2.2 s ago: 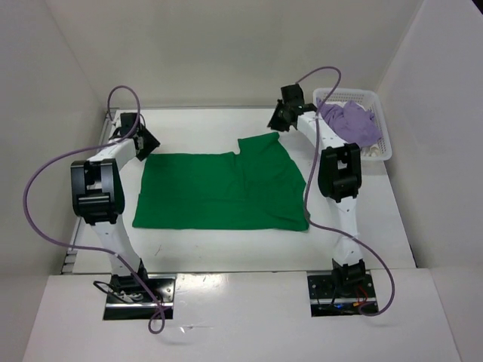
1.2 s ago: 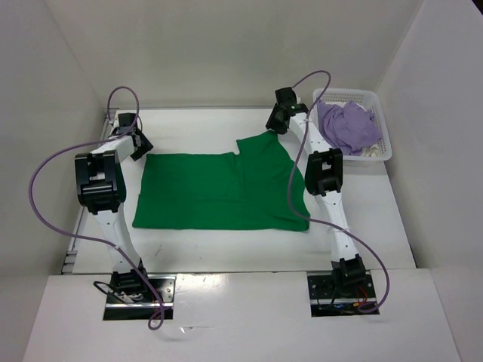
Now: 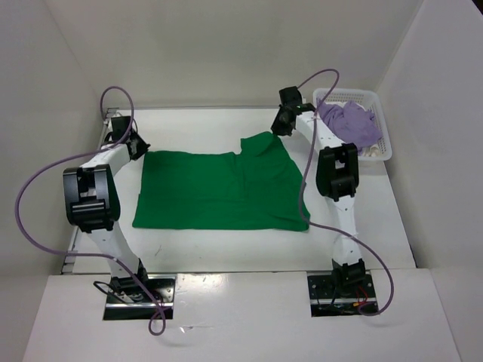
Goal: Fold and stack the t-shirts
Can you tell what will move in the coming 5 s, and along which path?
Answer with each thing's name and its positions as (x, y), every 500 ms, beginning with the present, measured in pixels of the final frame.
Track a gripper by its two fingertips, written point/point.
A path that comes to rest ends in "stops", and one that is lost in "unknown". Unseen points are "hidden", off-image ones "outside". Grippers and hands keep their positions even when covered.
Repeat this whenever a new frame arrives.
green t-shirt: (225, 188) (222, 193) (221, 199) (223, 204) stops
robot's left gripper: (145, 150)/(145, 150) (141, 155)/(141, 155) (138, 169)/(138, 169) (136, 176)/(136, 176) (129, 178)/(134, 174) (146, 175)/(150, 172) (155, 188)/(160, 185) (155, 185)/(160, 182) (156, 177)/(160, 173) (160, 173)/(164, 170) (161, 174)/(165, 171)
robot's right gripper: (274, 134)/(274, 134) (286, 154)/(286, 154) (294, 181)/(294, 181) (297, 202)/(297, 202) (297, 206)/(298, 207) (257, 191)/(264, 194) (259, 189)/(267, 191) (256, 205)/(256, 205) (247, 220)/(252, 220) (256, 202)/(267, 203) (258, 206)/(269, 208)

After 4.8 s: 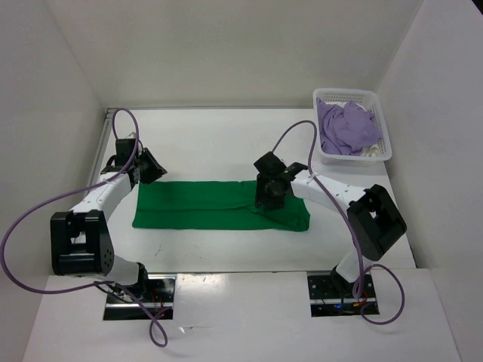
green t-shirt: (223, 205) (223, 205) (223, 205) (223, 205) (223, 205) (213, 191) (205, 173) (205, 171) (205, 171) (209, 173) (254, 190)
robot's left gripper: (161, 174)/(165, 171) (162, 175)/(166, 172) (162, 175)/(166, 172) (162, 168)/(166, 165) (171, 166)/(175, 163) (186, 168)/(190, 166) (183, 173)/(187, 171) (183, 165)/(183, 165) (181, 169)/(181, 169) (181, 173)/(182, 173) (193, 183)/(197, 182)
robot's right gripper: (257, 207)/(269, 208) (260, 210)/(261, 210) (258, 212)/(258, 212) (248, 217)/(253, 218) (258, 204)/(258, 204) (266, 186)/(266, 186) (229, 131)/(232, 132) (222, 149)/(222, 149) (204, 204)/(212, 206) (196, 198)/(196, 198) (255, 208)/(255, 208)

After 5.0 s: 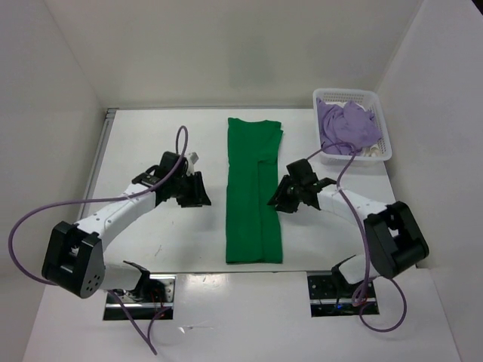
green t-shirt: (254, 190) (254, 190) (254, 190) (254, 190) (254, 190) (254, 190) (254, 182) (254, 170) (254, 161) stops
robot's left gripper: (202, 207)/(210, 205) (217, 245)/(228, 246) (223, 259)/(233, 259) (228, 259)/(237, 259) (224, 260)/(235, 259) (226, 261)/(233, 260) (228, 259)/(228, 259) (224, 208)/(224, 208) (230, 169)/(230, 169) (229, 166)/(233, 165) (230, 168)/(237, 166)
robot's right gripper: (269, 204)/(275, 208) (277, 230)/(284, 236) (278, 260)/(285, 266) (278, 261)/(284, 266) (276, 256)/(283, 263) (278, 257)/(279, 258) (279, 256)/(279, 256) (282, 207)/(282, 207) (279, 167)/(279, 167) (278, 163)/(280, 164) (270, 158)/(270, 158)

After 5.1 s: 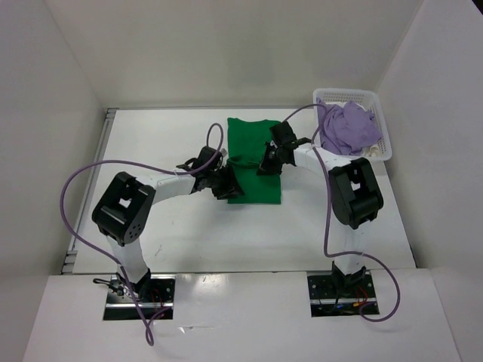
green t-shirt: (254, 161) (254, 161) (254, 161) (254, 161) (253, 163) (251, 166) (247, 181) (249, 173) (248, 157) (250, 149) (250, 148)
robot's left gripper: (236, 197)/(244, 194) (234, 202)/(241, 199) (222, 194)/(230, 191) (224, 206)/(232, 203) (227, 205)/(231, 203) (228, 204)/(228, 204) (215, 214)/(215, 214) (217, 180)/(217, 180) (225, 154)/(225, 154) (220, 139)/(221, 139) (210, 125)/(218, 119)
robot's right gripper: (257, 174)/(257, 174) (249, 162)/(249, 162) (258, 162)/(258, 162) (275, 193)/(282, 197) (277, 200)/(282, 204) (276, 202)/(276, 202) (274, 215)/(274, 215) (274, 179)/(274, 179) (277, 150)/(277, 150) (269, 135)/(269, 135) (265, 116)/(270, 120)

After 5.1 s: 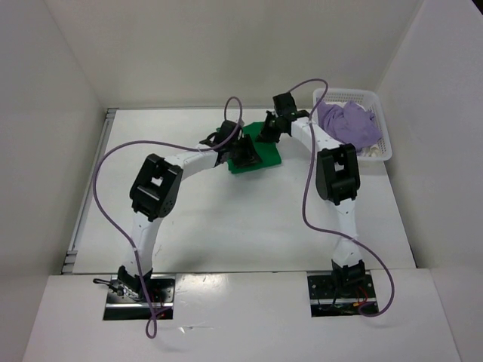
green t-shirt: (250, 148) (250, 151) (250, 151) (251, 151) (251, 151) (249, 161) (247, 183) (246, 199) (249, 197) stops
robot's left gripper: (253, 164)/(260, 161) (234, 186)/(246, 180) (214, 167)/(228, 159) (218, 135)/(232, 128) (220, 142)/(231, 137) (225, 140)/(231, 138) (231, 154)/(231, 154) (226, 193)/(226, 193) (215, 177)/(221, 175) (218, 189)/(226, 187) (223, 191)/(228, 190)
robot's right gripper: (257, 140)/(257, 140) (257, 157)/(257, 157) (261, 131)/(266, 133) (269, 133)/(274, 135) (267, 133)/(273, 135) (270, 136)/(271, 136) (269, 148)/(269, 148) (267, 185)/(267, 185) (269, 173)/(269, 173) stops

